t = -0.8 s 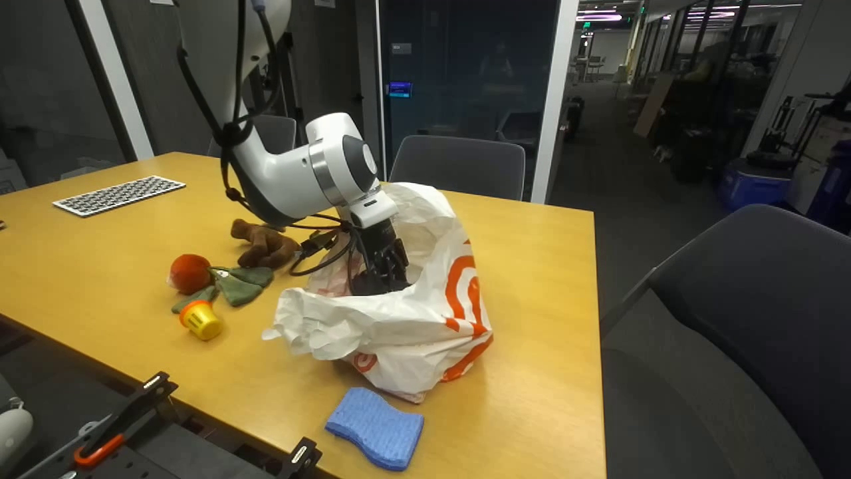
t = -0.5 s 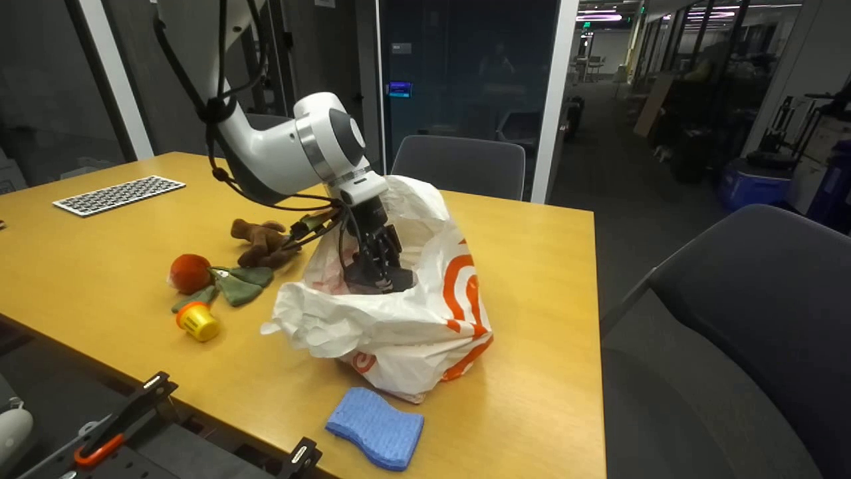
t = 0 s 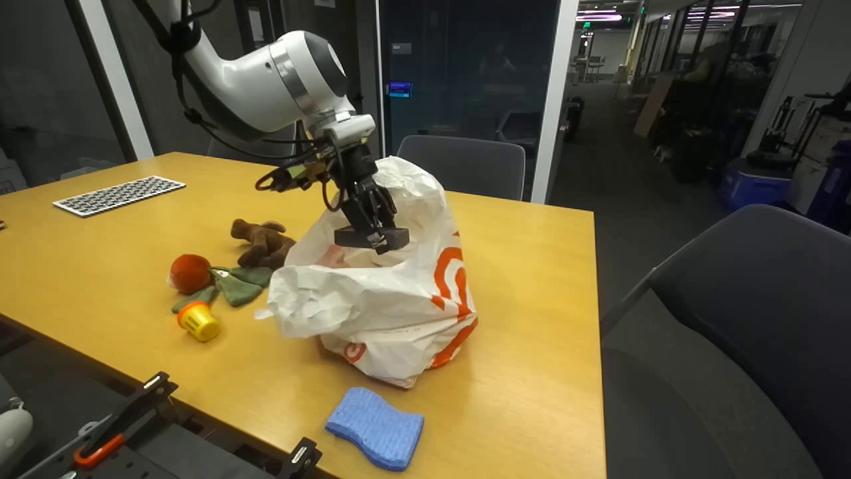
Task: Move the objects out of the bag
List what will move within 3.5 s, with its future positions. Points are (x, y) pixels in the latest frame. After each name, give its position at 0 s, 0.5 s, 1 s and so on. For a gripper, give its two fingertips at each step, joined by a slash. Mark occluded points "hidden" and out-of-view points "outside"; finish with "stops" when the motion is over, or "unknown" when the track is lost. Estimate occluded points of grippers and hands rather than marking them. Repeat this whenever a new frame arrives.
dark whiteboard eraser: (371, 238) (367, 242) (320, 213) (267, 215) (214, 240) (202, 259) (206, 277) (209, 289)
gripper: (386, 252)/(397, 242) (386, 253)/(398, 249) (349, 220)/(354, 219) (292, 222)/(289, 218) (234, 239)/(223, 233) (242, 253)/(214, 246) (266, 242)/(242, 238) (248, 177)/(232, 177)

